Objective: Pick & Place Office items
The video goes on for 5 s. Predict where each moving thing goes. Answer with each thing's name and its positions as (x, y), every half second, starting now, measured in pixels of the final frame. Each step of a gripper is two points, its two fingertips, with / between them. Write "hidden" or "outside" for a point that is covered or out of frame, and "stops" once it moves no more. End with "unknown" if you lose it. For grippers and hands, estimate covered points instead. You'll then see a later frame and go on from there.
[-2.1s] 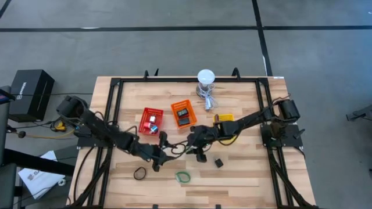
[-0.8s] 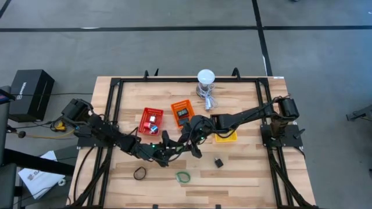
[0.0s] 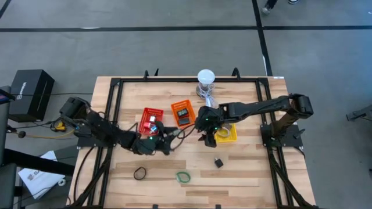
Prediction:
white and pale green charger: (176, 133) (166, 118) (158, 113) hidden (157, 122) hidden hidden hidden hidden hidden hidden
robot's left gripper: (178, 128)/(178, 133) (166, 115)/(168, 120) (153, 117)/(156, 122) (151, 120)/(154, 126) (154, 119)/(157, 126) (163, 130)/(164, 136) (165, 133)/(166, 139) (165, 133)/(166, 139) (166, 133)/(167, 138) (166, 133)/(167, 138) (161, 135)/(163, 140)
robot's right gripper: (199, 140)/(198, 133) (214, 126)/(215, 119) (220, 140)/(222, 133) (215, 154)/(215, 146) (213, 159)/(214, 152) (211, 158)/(212, 152) (202, 161)/(202, 154) (191, 185)/(188, 177) (188, 185)/(186, 178) (186, 188)/(183, 182) (185, 181)/(184, 180)

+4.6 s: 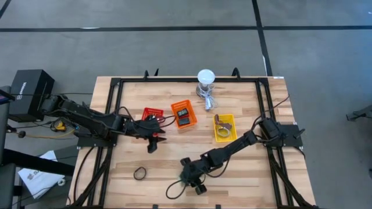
robot's right gripper: (186, 186)/(183, 181) (186, 180)/(186, 179) (203, 151)/(203, 151) (224, 134)/(224, 134) (224, 132)/(224, 131) (223, 134)/(224, 129) (221, 136)/(224, 128) (221, 140)/(224, 133) (221, 144)/(225, 138) (222, 152)/(227, 146) (221, 162)/(226, 156)

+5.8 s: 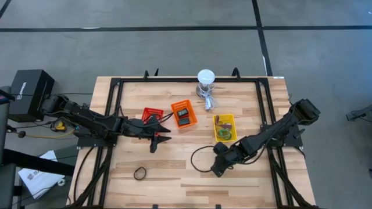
robot's right gripper: (215, 168)/(220, 162) (216, 167)/(222, 162) (216, 165)/(222, 160) (214, 167)/(220, 161) (214, 168)/(219, 162) (214, 168)/(219, 162) (214, 169)/(220, 163) (213, 170)/(218, 164) (211, 176)/(214, 167) (210, 171)/(213, 164) (208, 170)/(211, 162)

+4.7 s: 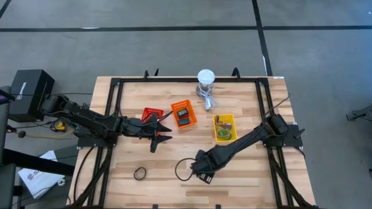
robot's right gripper: (209, 170)/(213, 162) (207, 171)/(210, 163) (205, 169)/(208, 161) (204, 171)/(206, 162) (204, 169)/(205, 161) (205, 169)/(207, 161) (203, 170)/(204, 162) (203, 172)/(203, 163) (203, 170)/(203, 164) (203, 169)/(203, 164) (203, 165)/(203, 159)

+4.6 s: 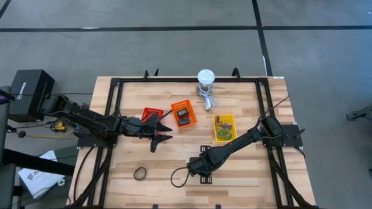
robot's left gripper: (172, 131)/(173, 136) (172, 131)/(173, 136) (174, 132)/(175, 138) (181, 133)/(183, 138) (182, 129)/(184, 134) (181, 127)/(184, 132) (181, 124)/(184, 127) (182, 122)/(184, 124) stops
robot's right gripper: (203, 169)/(203, 164) (203, 163)/(203, 158) (207, 150)/(207, 145) (202, 144)/(203, 138) (192, 135)/(193, 129) (184, 133)/(185, 127) (181, 128)/(181, 123) (180, 125)/(181, 120) (180, 126)/(181, 119) (182, 126)/(182, 119) (183, 127)/(183, 120)

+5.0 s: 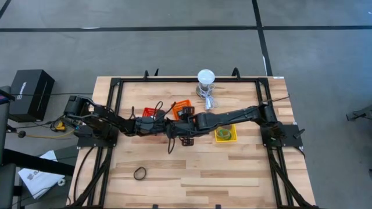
black charger: hidden hidden hidden hidden (184, 123) (180, 120) hidden hidden hidden (152, 121) (152, 121)
robot's left gripper: (182, 122)/(184, 124) (182, 121)/(184, 123) (182, 122)/(184, 124) (182, 122)/(184, 124) (182, 122)/(183, 124) (178, 118)/(180, 121) (164, 114)/(167, 119) (152, 117)/(155, 121) (150, 116)/(155, 122) (153, 126)/(157, 133) (154, 150)/(155, 158)
robot's right gripper: (183, 127)/(183, 120) (187, 125)/(188, 117) (198, 124)/(199, 116) (202, 126)/(202, 118) (216, 116)/(219, 108) (219, 118)/(221, 112) stops

